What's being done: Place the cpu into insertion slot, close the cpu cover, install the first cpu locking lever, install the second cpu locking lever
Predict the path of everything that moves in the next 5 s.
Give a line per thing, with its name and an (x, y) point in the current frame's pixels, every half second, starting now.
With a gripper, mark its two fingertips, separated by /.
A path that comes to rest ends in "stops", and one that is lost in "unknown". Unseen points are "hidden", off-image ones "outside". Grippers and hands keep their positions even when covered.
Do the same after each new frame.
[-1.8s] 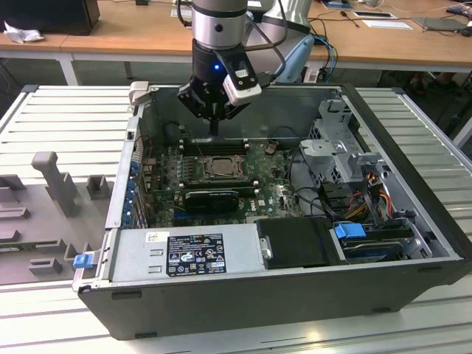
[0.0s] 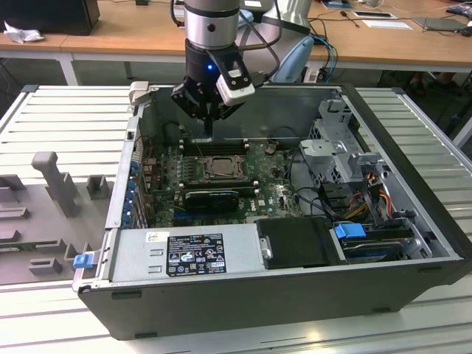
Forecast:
gripper: (208, 135)/(208, 135) (207, 135)/(206, 135) (206, 135)/(205, 135) (204, 135)/(203, 135) (203, 135)/(203, 135) (200, 136)/(200, 136) (195, 139)/(195, 139) (189, 142)/(189, 142) (187, 143)/(186, 143) stops

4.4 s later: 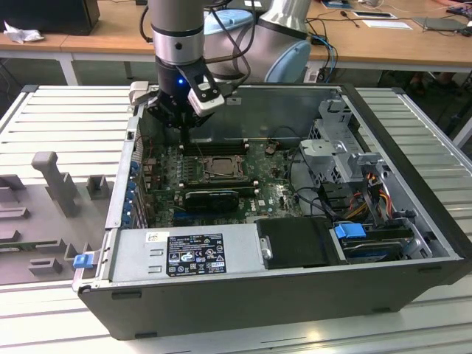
first cpu locking lever: (197, 145) (197, 145) (197, 145) (197, 144) (199, 144) (201, 144) (204, 143) (210, 146) (218, 150) stops
gripper: (186, 142)/(185, 142) (184, 142)/(184, 142) (183, 141)/(183, 141) (185, 139)/(185, 139) (190, 139)/(190, 139) (195, 139)/(195, 139) (199, 139)/(199, 139) (207, 139)/(207, 139) (210, 140)/(210, 140) (213, 140)/(213, 140) (215, 142)/(215, 142)

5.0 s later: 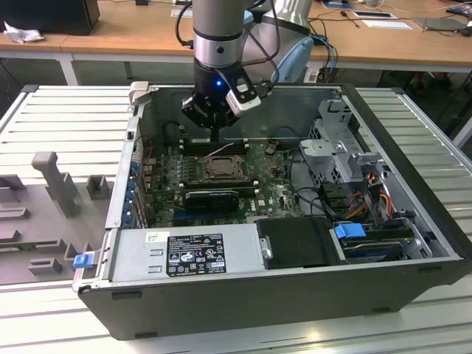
gripper: (215, 142)/(215, 142) (218, 143)/(218, 143) (219, 145)/(219, 145) (221, 146)/(221, 146) (223, 145)/(223, 145) (227, 147)/(227, 147) (227, 150)/(227, 150) stops

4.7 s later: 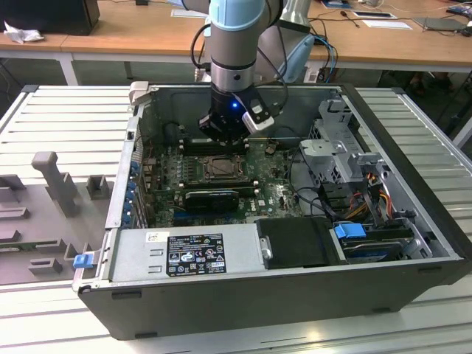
gripper: (228, 153)/(228, 153) (228, 154)/(228, 154) (228, 154)/(228, 154) (228, 155)/(228, 155) (228, 155)/(228, 155) (228, 151)/(228, 151) (229, 149)/(229, 149) (229, 150)/(229, 150) (229, 153)/(229, 153) (230, 143)/(230, 143) (232, 148)/(231, 148)

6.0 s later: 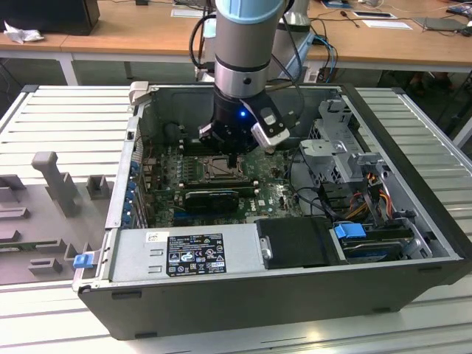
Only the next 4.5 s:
second cpu locking lever: (223, 170) (223, 172) (223, 174) (222, 176) (222, 177) stops
gripper: (232, 166)/(231, 166) (230, 169)/(229, 169) (220, 172)/(220, 172) (212, 176)/(212, 176) (210, 180)/(209, 180) (205, 180)/(205, 180) (205, 181)/(205, 181) (204, 180)/(204, 180) stops

